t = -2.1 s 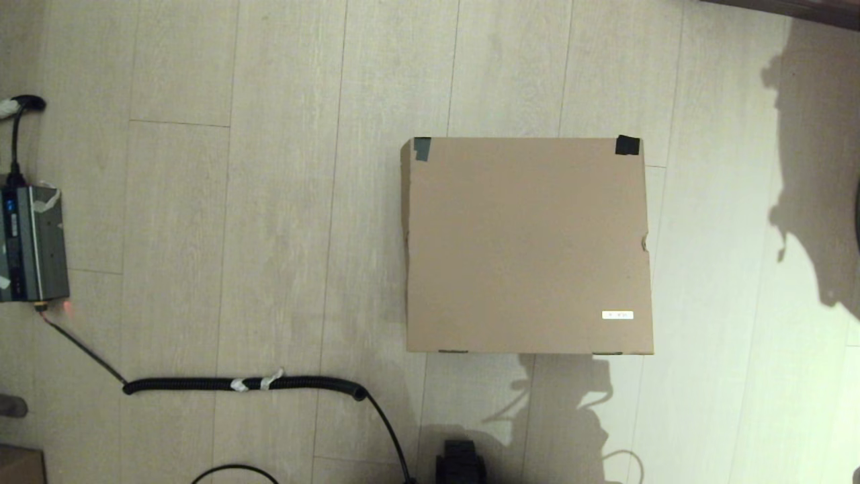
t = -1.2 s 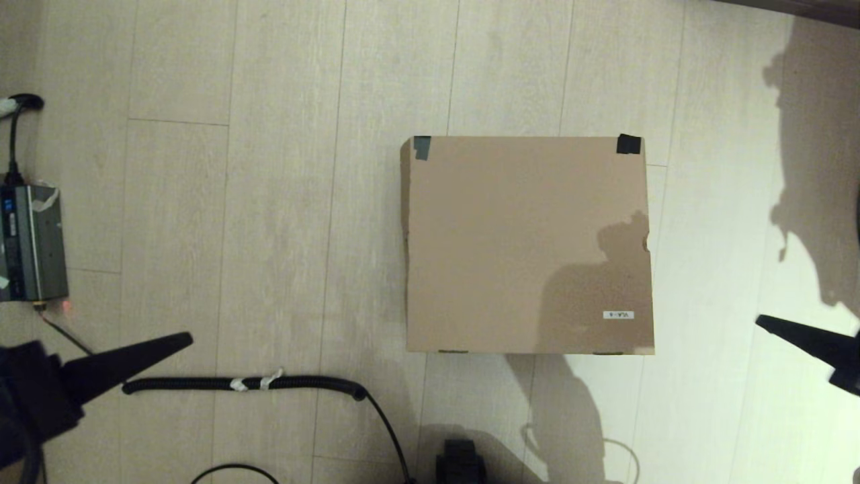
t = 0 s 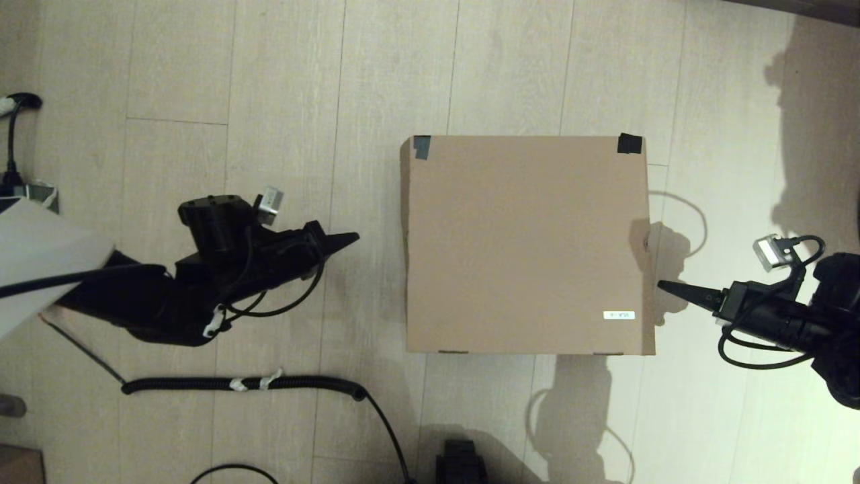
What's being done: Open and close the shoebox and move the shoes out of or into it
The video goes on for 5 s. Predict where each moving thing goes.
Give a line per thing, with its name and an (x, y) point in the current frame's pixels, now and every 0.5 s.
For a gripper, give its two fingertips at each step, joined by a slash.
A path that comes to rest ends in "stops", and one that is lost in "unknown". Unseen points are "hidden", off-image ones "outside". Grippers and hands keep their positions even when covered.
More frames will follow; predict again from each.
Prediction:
brown cardboard shoebox: (528, 245) (531, 246) (533, 247) (538, 247) (555, 237) (564, 215) (553, 183) (528, 151) (508, 155) (510, 178) (514, 192)
white sneaker: hidden hidden hidden hidden hidden (469, 229) (469, 229) (469, 229) (469, 229) (481, 257) (486, 279)
white sneaker: hidden hidden hidden hidden hidden (532, 219) (532, 219) (532, 219) (532, 219) (543, 247) (548, 270)
robot's left gripper: (351, 244)/(352, 243) (368, 237)/(369, 236) (380, 241)/(381, 240) (379, 239)/(379, 238) (366, 227)/(367, 226) (377, 238)/(378, 237) (386, 204)/(387, 203) (391, 144)/(392, 143) (355, 116)/(356, 115) (379, 203)/(380, 203) (385, 193)/(387, 193)
robot's right gripper: (661, 285)/(661, 286) (630, 293)/(630, 294) (627, 288)/(627, 289) (645, 267)/(645, 268) (676, 212)/(674, 213) (697, 161)/(695, 162) (698, 134)/(696, 136) (693, 153)/(691, 155) (671, 190)/(672, 190) (652, 228)/(653, 229) (631, 266)/(632, 267)

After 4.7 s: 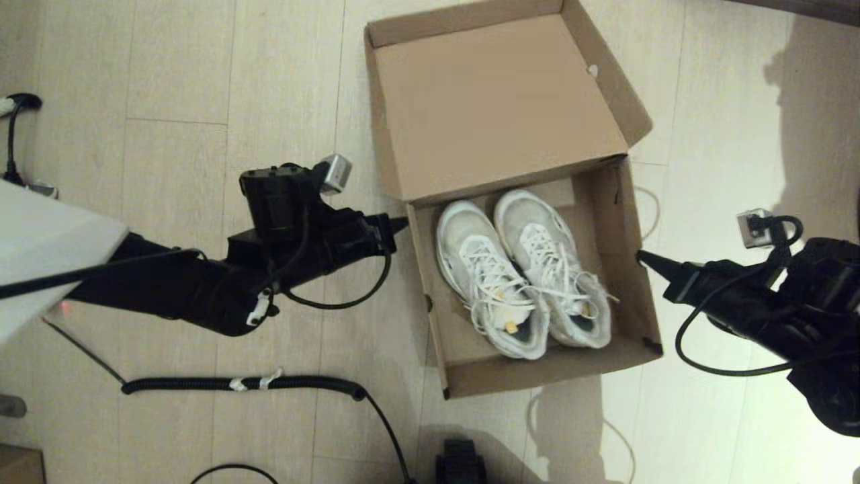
white sneaker: (490, 280) (481, 278) (477, 277) (475, 274) stops
robot's left gripper: (398, 223)/(399, 223) (352, 171)/(353, 170) (351, 265)/(353, 264) (402, 245)/(403, 245) (400, 213)/(401, 213) (381, 193)/(383, 193) (322, 212)/(323, 212) (267, 230)/(269, 230) (255, 233)/(257, 232) (252, 241)/(254, 241) (249, 245)/(251, 245)
robot's right gripper: (635, 256)/(636, 256) (633, 275)/(635, 275) (670, 262)/(672, 262) (647, 302)/(649, 302) (623, 320)/(624, 320) (623, 289)/(624, 289) (671, 248)/(672, 248) (608, 269)/(627, 274) (542, 301)/(582, 306) (500, 342)/(550, 338) (488, 343)/(540, 338)

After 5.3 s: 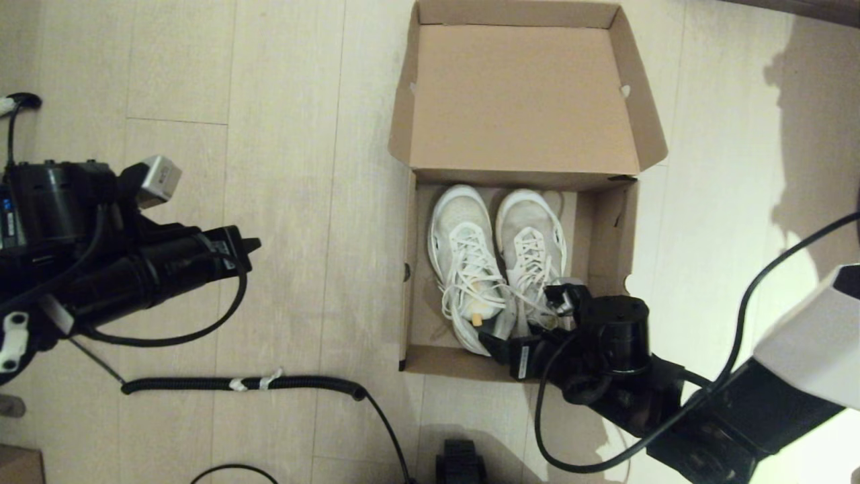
white sneaker: (472, 270) (472, 270) (473, 270) (482, 269) (500, 275) (532, 255) (637, 199) (759, 145) (749, 165) (701, 192) (676, 196)
white sneaker: (536, 274) (533, 276) (533, 276) (545, 273) (568, 284) (607, 272) (722, 229) (847, 182) (834, 196) (774, 214) (731, 222)
robot's left gripper: (247, 248)/(249, 247) (245, 251)/(247, 251) (244, 257)/(246, 256) (240, 256)/(242, 255) (232, 253)/(234, 253) (210, 266)/(213, 266) (208, 341)/(210, 341) (201, 348)/(203, 347) (211, 334)/(213, 333) (214, 328)/(216, 328) (205, 326)/(207, 326)
robot's right gripper: (478, 339)/(529, 333) (484, 325)/(535, 323) (495, 317)/(525, 317) (510, 312)/(528, 311) (538, 309)/(555, 308) (572, 298)/(586, 297) (691, 252)/(702, 253) (854, 201)/outside (825, 194)/(847, 198) (737, 231)/(754, 234) (709, 243)/(754, 252)

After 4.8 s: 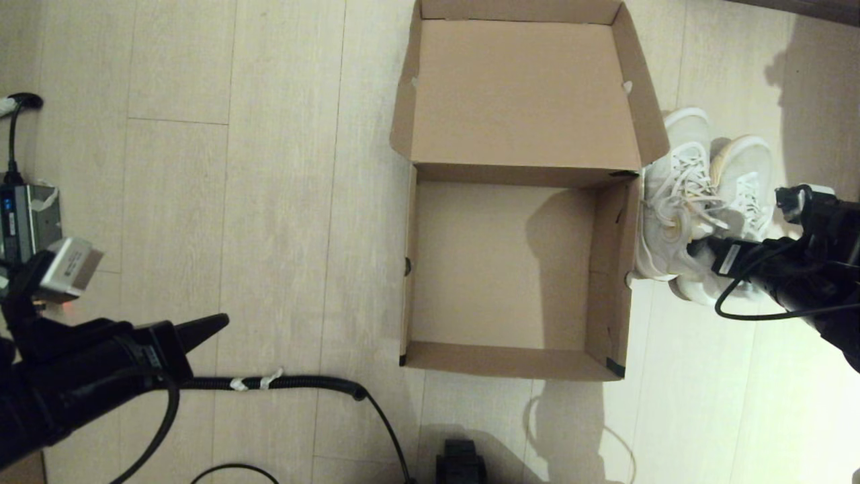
brown cardboard shoebox: (523, 186) (523, 186) (523, 186) (520, 185) (511, 185) (503, 184) (500, 184) (494, 182) (490, 181) stops
robot's left gripper: (212, 322)/(214, 322) (182, 352)/(184, 352) (172, 366)/(174, 366) (179, 371)/(181, 370) (184, 375)/(186, 375) (183, 374)/(185, 374) (181, 374)/(183, 374) (182, 381)/(185, 380) (184, 386)/(187, 386) (183, 391)/(185, 390) (177, 415)/(179, 415)
robot's right gripper: (713, 238)/(747, 244) (720, 232)/(780, 244) (690, 227)/(700, 228) (646, 235)/(648, 235) (624, 259)/(626, 259) (604, 258)/(606, 258) (609, 236)/(611, 236) (596, 210)/(598, 211) (593, 191)/(595, 192) (613, 171)/(615, 171) (615, 148)/(617, 148)

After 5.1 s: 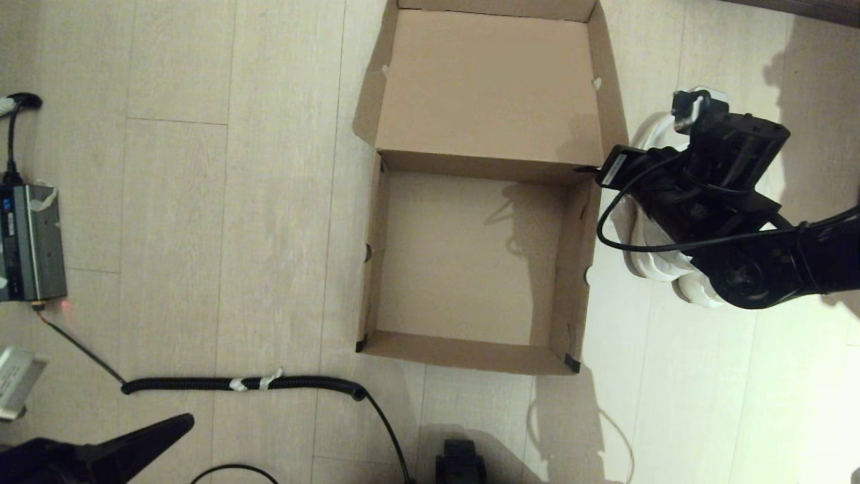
white sneaker: (671, 196) (671, 196) (671, 196) (671, 196) (671, 196) (669, 198) (666, 201) (669, 202) (677, 197) (681, 191) (686, 185)
robot's right gripper: (614, 147)/(615, 148) (665, 144)/(667, 145) (772, 200)/(775, 200) (762, 228)/(792, 232) (724, 230)/(776, 242) (696, 241)/(749, 256) (680, 252)/(732, 266) (684, 254)/(711, 261) (696, 250)/(717, 255) (706, 238)/(725, 242) (711, 232)/(728, 236)

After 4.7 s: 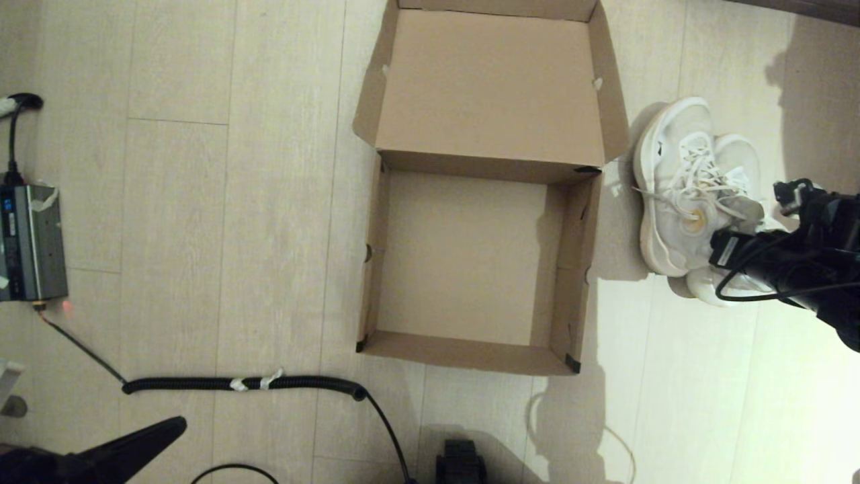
white sneaker: (683, 188) (688, 183) (724, 142) (761, 65) (736, 75) (670, 156) (590, 199) (511, 241) (461, 266) (451, 267) (432, 269)
white sneaker: (731, 221) (740, 213) (781, 178) (813, 128) (790, 151) (733, 220) (651, 247) (569, 273) (518, 288) (510, 284) (501, 280)
robot's left gripper: (169, 419)/(171, 419) (160, 404)/(162, 404) (160, 399)/(163, 399) (179, 389)/(182, 388) (223, 378)/(226, 378) (258, 358)/(260, 358) (287, 338)/(289, 338) (278, 305)/(281, 305) (265, 294)/(267, 294) stops
robot's right gripper: (709, 235)/(727, 239) (715, 227)/(731, 231) (753, 195)/(772, 199) (820, 126)/(839, 134) (766, 142)/(779, 151) (686, 258)/(696, 259) (588, 308)/(603, 305) (525, 315)/(541, 312) (496, 311)/(511, 307) (488, 312)/(517, 306) (496, 297)/(546, 291)

